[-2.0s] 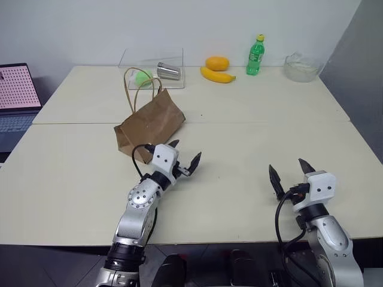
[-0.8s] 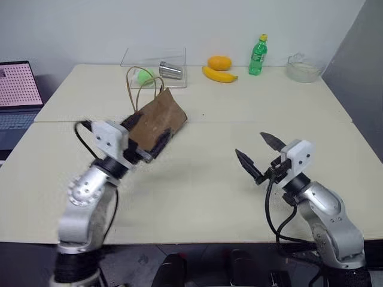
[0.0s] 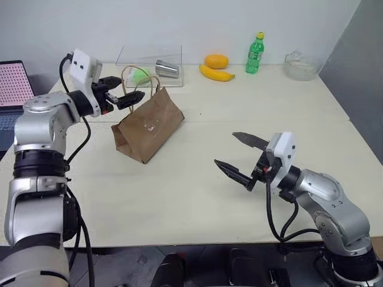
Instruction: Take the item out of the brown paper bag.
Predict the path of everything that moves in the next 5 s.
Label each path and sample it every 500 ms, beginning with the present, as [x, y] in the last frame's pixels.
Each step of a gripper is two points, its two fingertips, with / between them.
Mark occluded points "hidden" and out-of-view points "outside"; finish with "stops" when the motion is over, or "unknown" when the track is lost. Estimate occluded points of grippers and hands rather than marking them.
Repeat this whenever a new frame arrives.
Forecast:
brown paper bag: [150, 125] [148, 124] [150, 121] [188, 119] [202, 123] [202, 124] [200, 117] [198, 118] [196, 119] [196, 119] [196, 123]
left gripper: [123, 80]/[145, 93] [136, 74]/[145, 81] [151, 69]/[154, 74] [196, 62]/[200, 68] [219, 72]/[222, 75] [218, 74]/[220, 78] [213, 68]/[215, 72] [197, 64]/[205, 81] [176, 74]/[189, 98] [165, 115]/[184, 135] [163, 142]/[184, 162]
right gripper: [232, 133]/[214, 159] [231, 127]/[213, 155] [239, 130]/[221, 158] [245, 144]/[225, 173] [267, 141]/[241, 163] [271, 141]/[244, 160] [267, 139]/[241, 159] [262, 138]/[235, 159] [252, 128]/[230, 149] [232, 92]/[225, 100] [221, 93]/[220, 96]

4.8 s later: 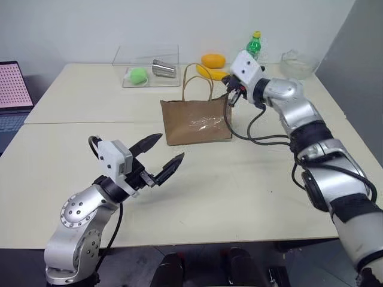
brown paper bag: [196, 119] [197, 128] [198, 138] [200, 131] [197, 123] [196, 122] [198, 139] [201, 152] stops
left gripper: [162, 134]/[184, 152] [164, 153]/[183, 175] [152, 168]/[170, 195] [157, 156]/[171, 188] [162, 144]/[181, 170] [161, 140]/[183, 163] [163, 152]/[181, 179] [167, 160]/[181, 191] [181, 164]/[187, 196] [195, 166]/[195, 197] [200, 168]/[197, 198]
right gripper: [223, 78]/[221, 81] [217, 115]/[217, 118] [218, 151]/[217, 154] [221, 160]/[223, 181] [229, 98]/[223, 120] [221, 95]/[219, 102] [219, 126]/[218, 129] [214, 143]/[214, 148] [223, 158]/[216, 174] [234, 174]/[223, 198] [240, 176]/[229, 202]

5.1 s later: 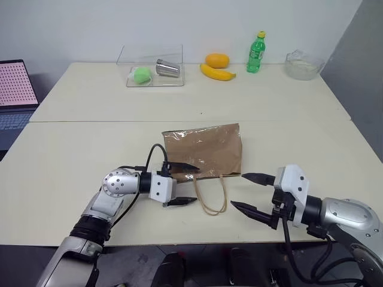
brown paper bag: [202, 154] [202, 154] [202, 150] [203, 144] [203, 143] [205, 140] [207, 137] [208, 140] [208, 142] stops
left gripper: [200, 169]/[197, 199] [214, 175]/[211, 202] [221, 167]/[220, 171] [223, 155]/[222, 159] [223, 148]/[222, 152] [225, 120]/[225, 123] [228, 92]/[228, 94] [229, 92]/[230, 95] [229, 93]/[230, 95] [228, 94]/[229, 96] [223, 88]/[224, 91]
right gripper: [241, 175]/[230, 202] [243, 179]/[232, 206] [240, 197]/[232, 225] [218, 188]/[211, 210] [212, 191]/[210, 197] [215, 186]/[212, 194] [217, 182]/[214, 190] [217, 167]/[212, 184] [212, 152]/[209, 172] [208, 137]/[206, 160] [204, 135]/[202, 157]

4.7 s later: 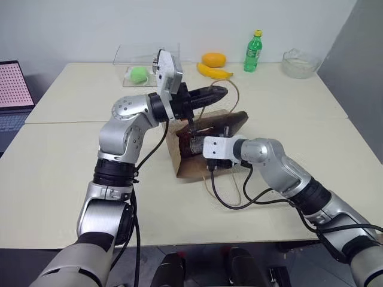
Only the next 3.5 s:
brown paper bag: [206, 144] [205, 144] [203, 144] [201, 141] [200, 137] [198, 133] [199, 131] [200, 130]
red ketchup bottle: [203, 144] [200, 145] [198, 146] [206, 143] [249, 146] [292, 149] [300, 150] [301, 150]
left gripper: [227, 89]/[228, 91] [220, 88]/[222, 90] [214, 86]/[215, 89] [210, 85]/[211, 87] [210, 85]/[212, 88] [211, 86]/[212, 88] [203, 86]/[208, 94] [186, 83]/[197, 105]
right gripper: [205, 135]/[203, 157] [203, 135]/[202, 157] [202, 135]/[200, 158] [212, 133]/[210, 155] [253, 136]/[250, 158] [295, 139]/[291, 160] [281, 130]/[268, 157] [254, 121]/[230, 145]

